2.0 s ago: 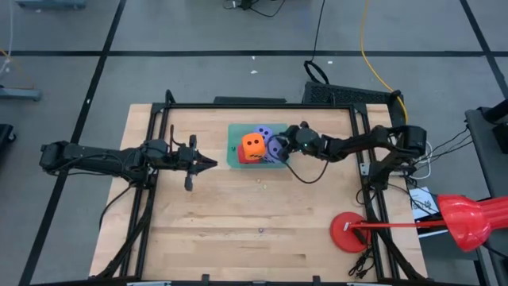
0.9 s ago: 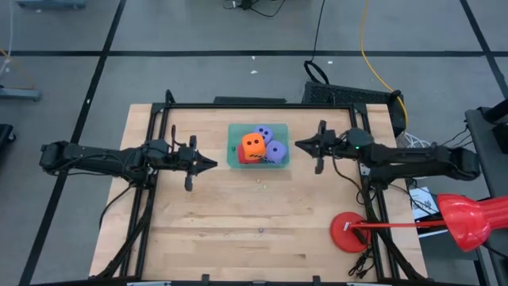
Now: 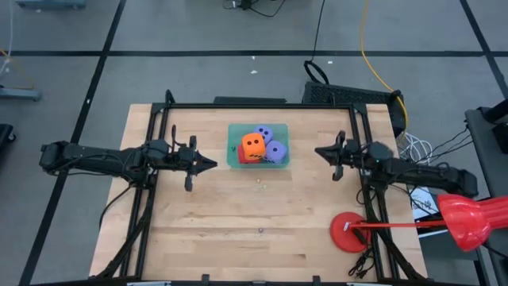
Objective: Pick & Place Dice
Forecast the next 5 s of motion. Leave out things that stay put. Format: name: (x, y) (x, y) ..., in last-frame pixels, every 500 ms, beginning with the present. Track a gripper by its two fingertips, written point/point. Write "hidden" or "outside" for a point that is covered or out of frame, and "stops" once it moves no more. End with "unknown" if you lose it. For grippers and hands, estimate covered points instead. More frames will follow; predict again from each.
robot's left gripper: (218, 163)/(217, 165) (223, 165)/(224, 167) (244, 185)/(243, 188) (257, 176)/(257, 187) (258, 175)/(258, 185) (252, 169)/(253, 179) (253, 170)/(253, 181) (258, 174)/(257, 185) (259, 177)/(258, 188) (259, 177)/(258, 186) (259, 180)/(259, 182)
robot's right gripper: (316, 149)/(316, 149) (313, 156)/(313, 156) (310, 165)/(310, 165) (308, 172)/(308, 172) stops

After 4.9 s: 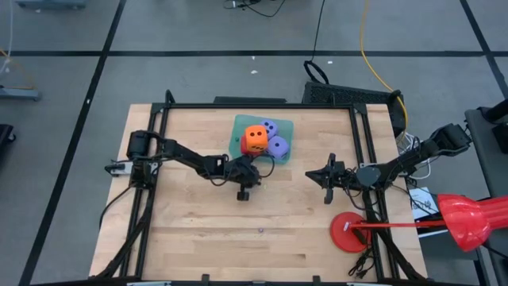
tiny orange die: hidden hidden (216, 149) (207, 147) (206, 138) hidden hidden hidden hidden hidden hidden
robot's left gripper: (259, 180)/(259, 182) (252, 173)/(252, 176) (217, 146)/(218, 149) (207, 145)/(208, 148) (206, 138)/(207, 140) (228, 124)/(229, 127) (236, 138)/(236, 141) (235, 136)/(237, 147) (226, 118)/(231, 131) (209, 136)/(209, 136) (211, 146)/(211, 146)

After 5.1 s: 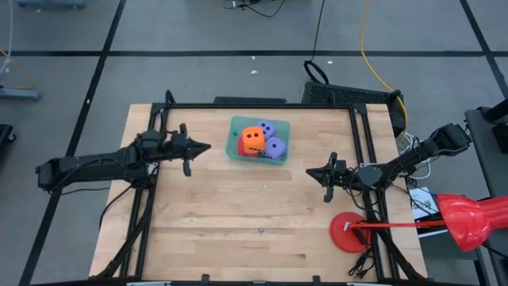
tiny purple die: (260, 230) (260, 230) (260, 230) (260, 230) (260, 230) hidden hidden hidden (229, 153) (217, 144) hidden
robot's left gripper: (211, 146)/(211, 146) (215, 157)/(215, 157) (230, 183)/(230, 185) (252, 213)/(249, 223) (265, 227)/(261, 238) (263, 226)/(260, 234) (262, 229)/(261, 232) (262, 201)/(261, 203) (227, 150)/(227, 153) (215, 142)/(215, 144) (219, 129)/(220, 131)

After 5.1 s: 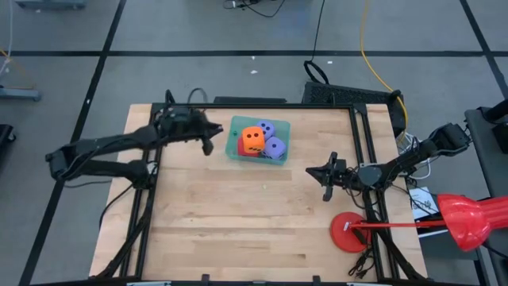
robot's left gripper: (221, 127)/(222, 129) (232, 138)/(233, 140) (234, 140)/(235, 146) (234, 138)/(235, 149) (235, 139)/(235, 148) (235, 143)/(235, 144) (235, 131)/(236, 133) (248, 171)/(247, 173) (259, 184)/(259, 190) (267, 184)/(267, 196) (266, 182)/(267, 195)

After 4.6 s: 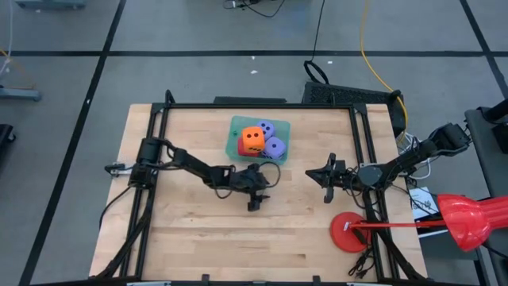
tiny green die: hidden hidden hidden (264, 187) (264, 187) (264, 187) (264, 187) (264, 187) (255, 178) (246, 170) (221, 152)
robot's left gripper: (269, 183)/(269, 196) (265, 182)/(265, 195) (259, 184)/(259, 194) (262, 186)/(261, 197) (263, 185)/(263, 193) (264, 182)/(264, 192) (266, 184)/(265, 195) (264, 185)/(264, 193) (261, 190)/(260, 193) (257, 183)/(257, 186) (217, 148)/(218, 150)

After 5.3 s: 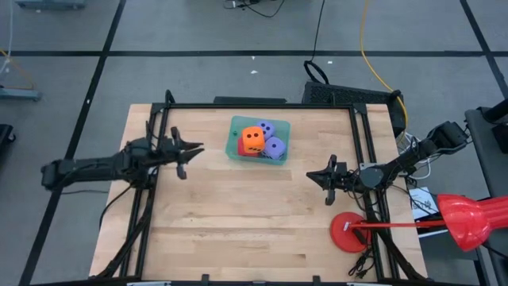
tiny green die: (203, 146) (202, 146) (210, 135) hidden hidden hidden (232, 134) stops
robot's left gripper: (204, 146)/(205, 149) (203, 145)/(203, 148) (206, 134)/(207, 136) (229, 135)/(230, 137) (233, 142)/(233, 144) (231, 132)/(234, 145) (230, 125)/(233, 138) (212, 132)/(212, 133) (195, 137)/(195, 137) (196, 143)/(196, 143) (196, 141)/(196, 141)
robot's right gripper: (308, 175)/(308, 175) (308, 175)/(308, 175) (308, 174)/(308, 174) (307, 174)/(307, 174) (307, 175)/(307, 175) (307, 175)/(307, 175) (307, 175)/(307, 175) (307, 175)/(307, 175) (313, 163)/(313, 163) (318, 155)/(318, 155) (319, 150)/(319, 150)

